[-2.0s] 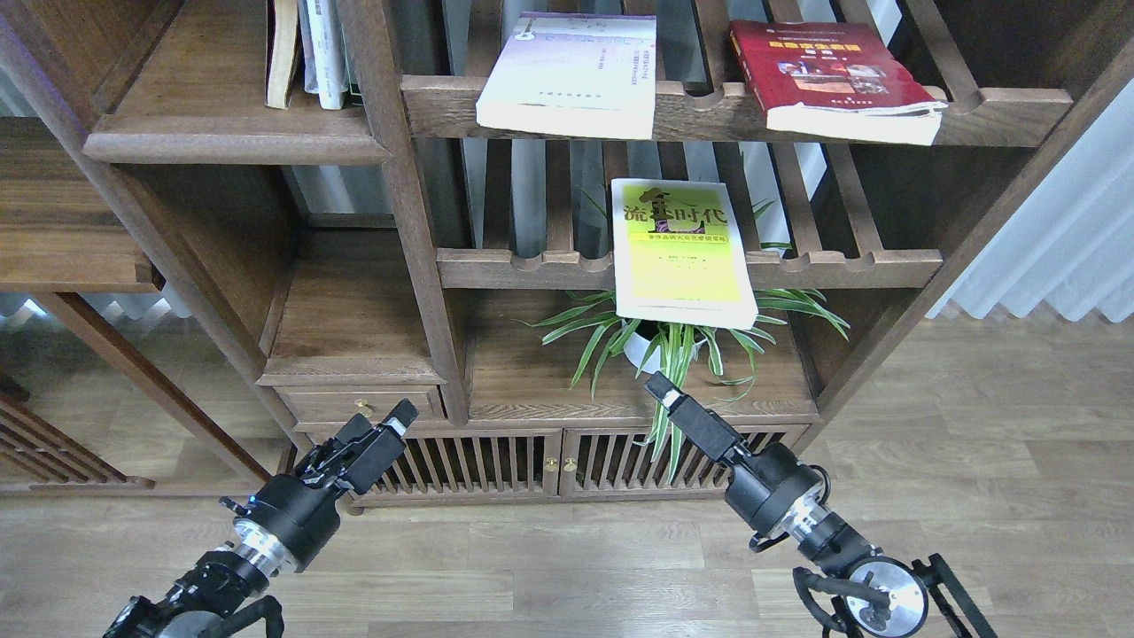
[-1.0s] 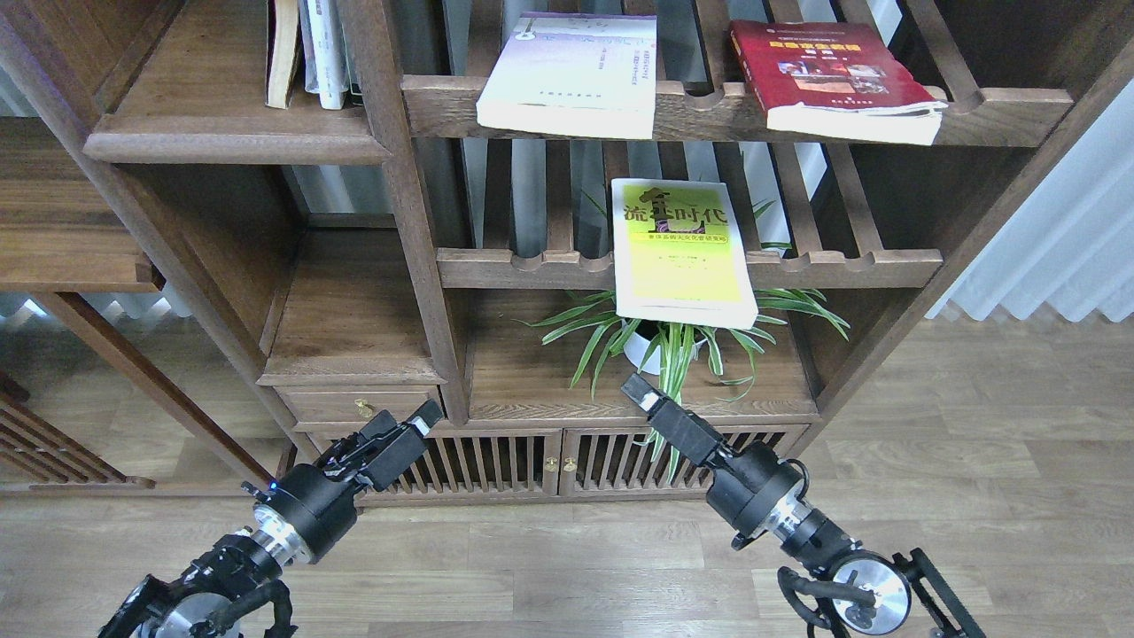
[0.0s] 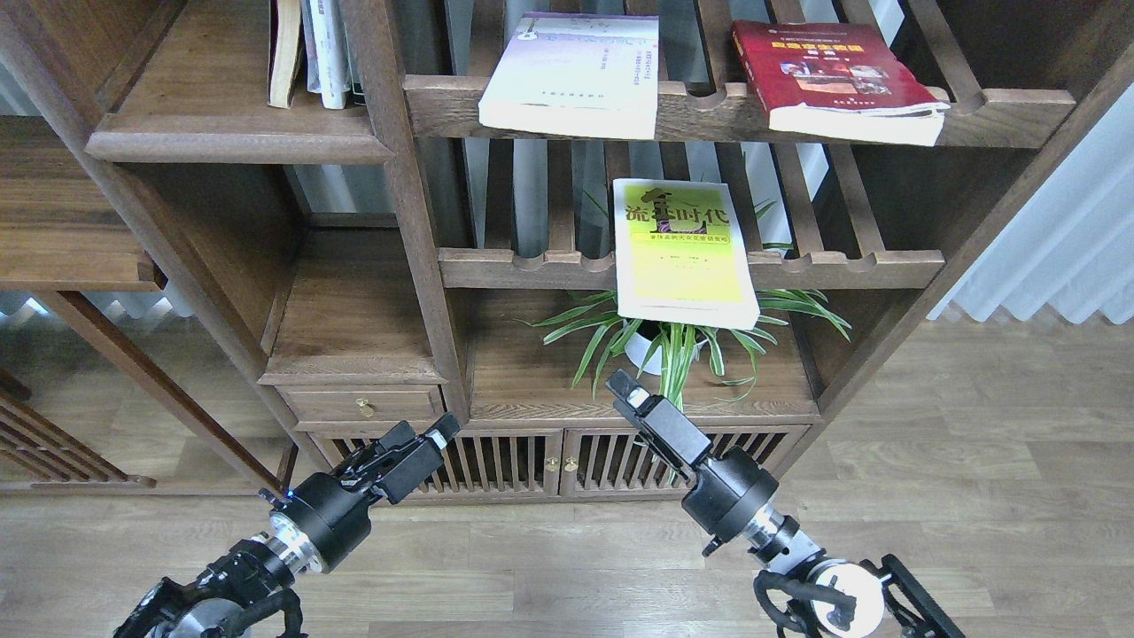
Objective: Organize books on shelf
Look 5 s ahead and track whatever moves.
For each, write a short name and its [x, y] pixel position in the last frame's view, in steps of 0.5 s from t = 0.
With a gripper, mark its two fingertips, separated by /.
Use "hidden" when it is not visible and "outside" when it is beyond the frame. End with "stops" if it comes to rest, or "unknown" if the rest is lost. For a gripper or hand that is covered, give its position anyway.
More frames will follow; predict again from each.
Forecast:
robot's left gripper: [417, 388]/[460, 454] [416, 386]/[460, 451] [416, 378]/[461, 444] [414, 362]/[473, 422] [406, 369]/[468, 425] [405, 363]/[470, 416] [374, 353]/[445, 396] [363, 355]/[435, 395] [350, 360]/[424, 399] [348, 361]/[421, 399] [333, 372]/[407, 408]
robot's right gripper: [649, 357]/[589, 416] [650, 373]/[595, 428] [638, 433]/[584, 489] [653, 387]/[594, 439] [667, 350]/[604, 395] [681, 331]/[617, 371] [684, 341]/[621, 380] [704, 310]/[639, 343] [748, 293]/[678, 313] [732, 298]/[662, 319] [728, 291]/[661, 309]

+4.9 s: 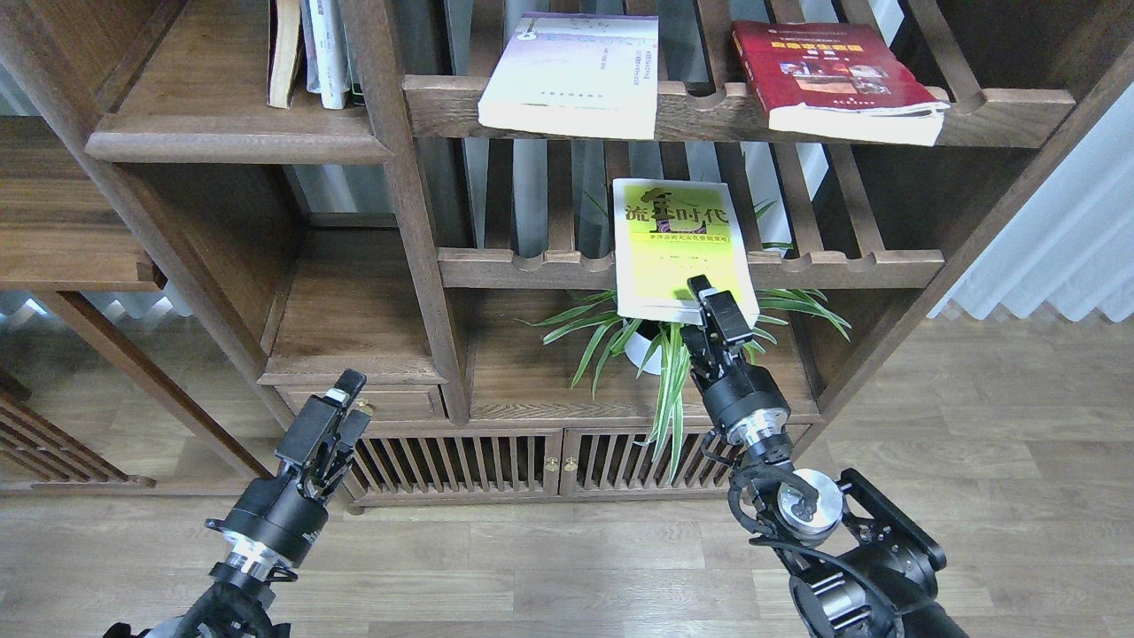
yellow-green book: [684, 250] [684, 250] [684, 250] [682, 248] [672, 232] [617, 282] [557, 339] [533, 405] [501, 437] [482, 451] [476, 455]
robot's left gripper: [334, 372]/[408, 408] [333, 372]/[407, 408] [327, 370]/[402, 405] [320, 369]/[395, 404] [320, 370]/[395, 405] [319, 371]/[394, 399] [257, 372]/[326, 417] [271, 389]/[335, 438] [303, 397]/[364, 450] [358, 411]/[404, 476] [380, 433]/[421, 500]
robot's right gripper: [728, 296]/[661, 314] [729, 287]/[665, 303] [709, 289]/[669, 300] [676, 293]/[667, 296] [665, 275]/[662, 276] [618, 321]/[614, 323] [567, 389]/[564, 391] [543, 443]/[540, 446] [519, 465]/[516, 468] [496, 489]/[493, 493] [492, 490]/[490, 493]

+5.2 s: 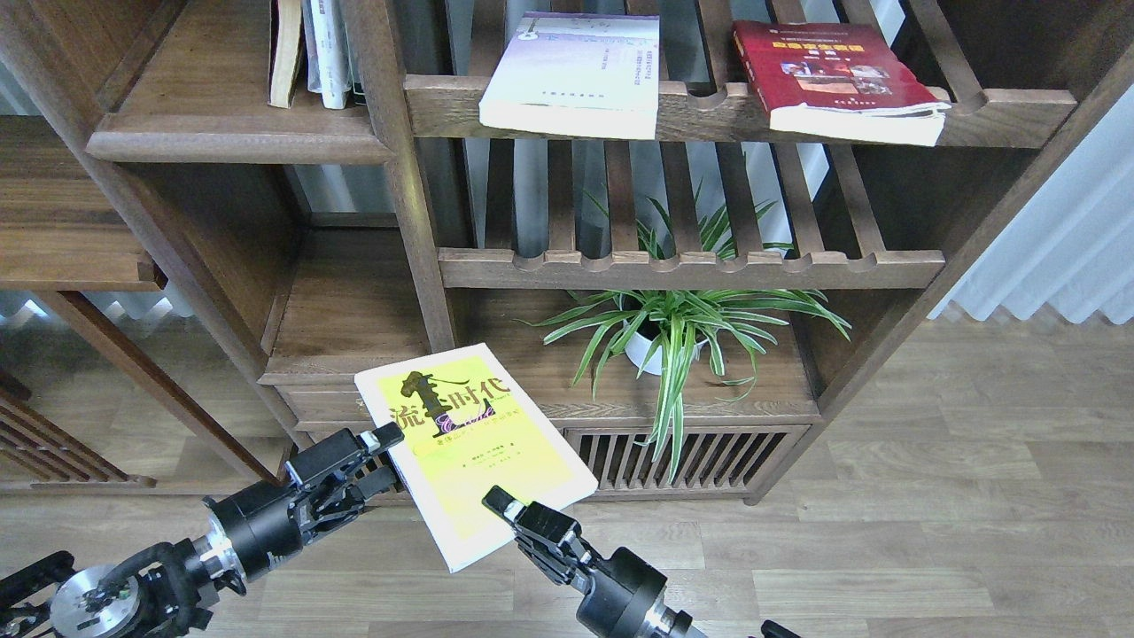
yellow-green book: [475, 455] [475, 455] [475, 457] [489, 440] [485, 432] [481, 425] [470, 392] [446, 404] [414, 469] [369, 470] [277, 465]
robot's left gripper: [386, 418]/[429, 481] [422, 403]/[465, 461] [428, 393]/[466, 444] [473, 397]/[482, 407] [470, 397]/[473, 401] [465, 402]/[468, 406] [457, 369]/[460, 372] [435, 387]/[438, 391] [412, 454]/[414, 458] [367, 456]/[369, 460] [251, 458]/[255, 462]
robot's right gripper: [492, 490]/[490, 493] [493, 491]/[490, 494] [493, 492]/[490, 495] [493, 492]/[490, 495] [496, 487]/[493, 491] [521, 456]/[507, 471] [585, 428]/[528, 479] [626, 414]/[569, 457] [636, 401]/[578, 442] [666, 416]/[608, 453] [674, 413]/[616, 448]

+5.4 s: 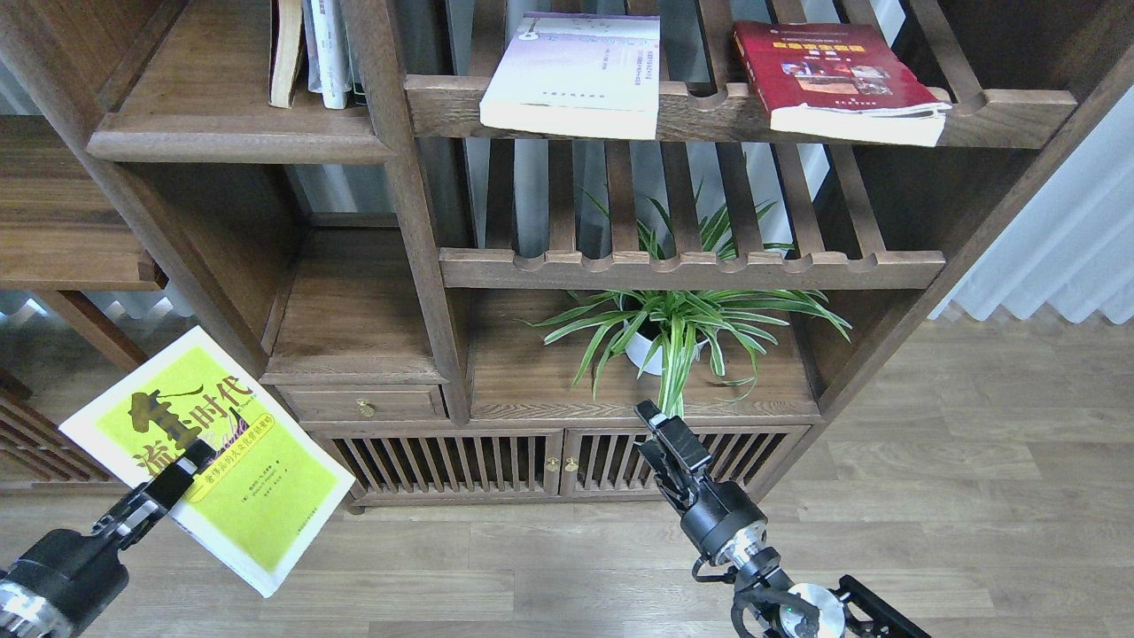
yellow-green book: [207, 461] [189, 405] [148, 335] [116, 275] [113, 203] [129, 126] [129, 70] [130, 32] [181, 22] [214, 16] [238, 10]
robot's left gripper: [210, 442]/[214, 445] [193, 381]/[197, 384] [151, 316]/[154, 320] [114, 252]/[118, 257] [106, 178]/[109, 183] [117, 106]/[120, 112] outside outside outside outside outside

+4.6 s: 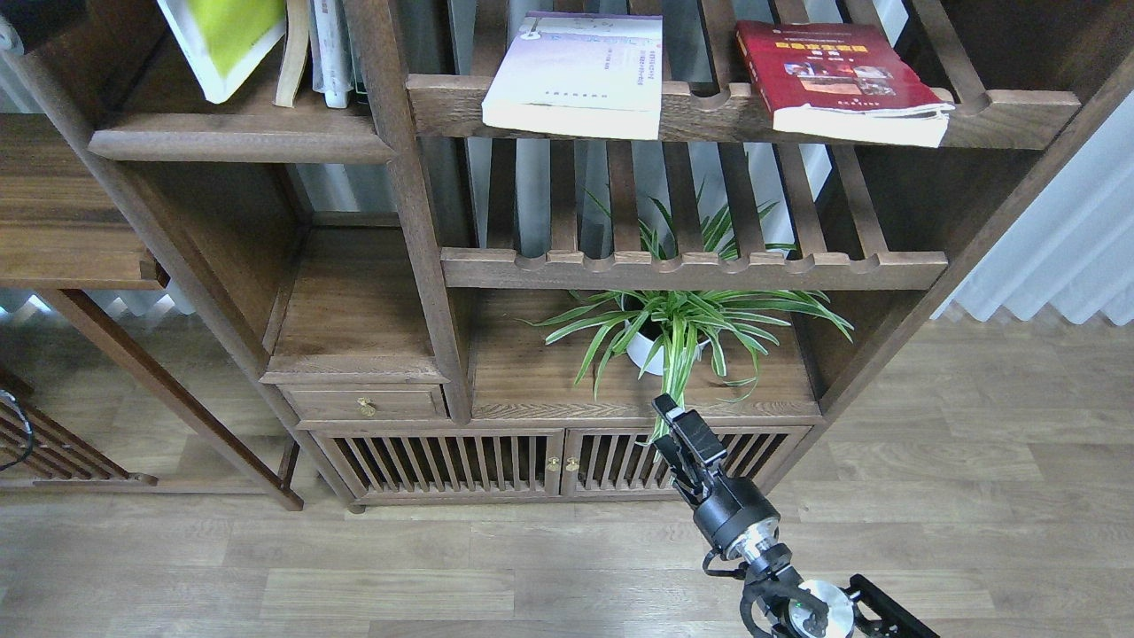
yellow-green book: [220, 14] [243, 9] [253, 12] [233, 13] [224, 15] [227, 10] [232, 4] [232, 13] [232, 16] stops

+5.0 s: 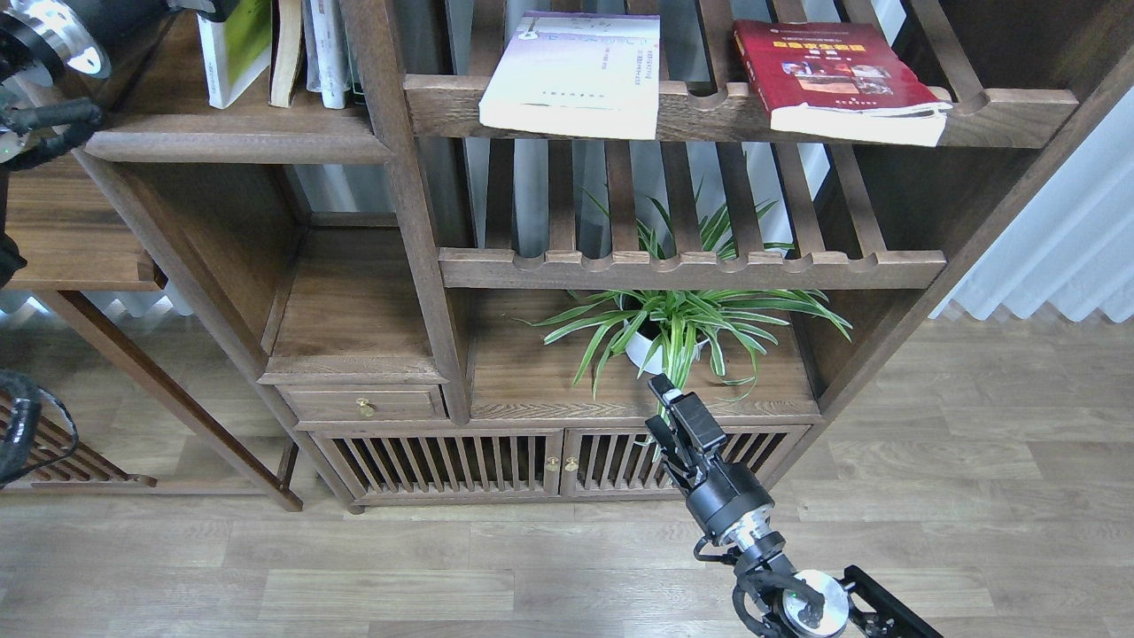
robot's left gripper: outside outside outside/[248, 9] outside/[235, 19] outside/[231, 49] outside/[234, 90] [205, 45]/[291, 136] [276, 140]/[361, 205] [293, 234]/[366, 289] [301, 263]/[371, 313] [295, 259]/[365, 309]
robot's right gripper: [685, 384]/[624, 414] [682, 385]/[621, 416] [681, 385]/[620, 416] [680, 384]/[619, 415] [679, 376]/[617, 407] [674, 369]/[611, 401] [679, 371]/[616, 402] [683, 375]/[620, 405] [691, 350]/[625, 379] [722, 280]/[644, 306] [750, 231]/[668, 254]

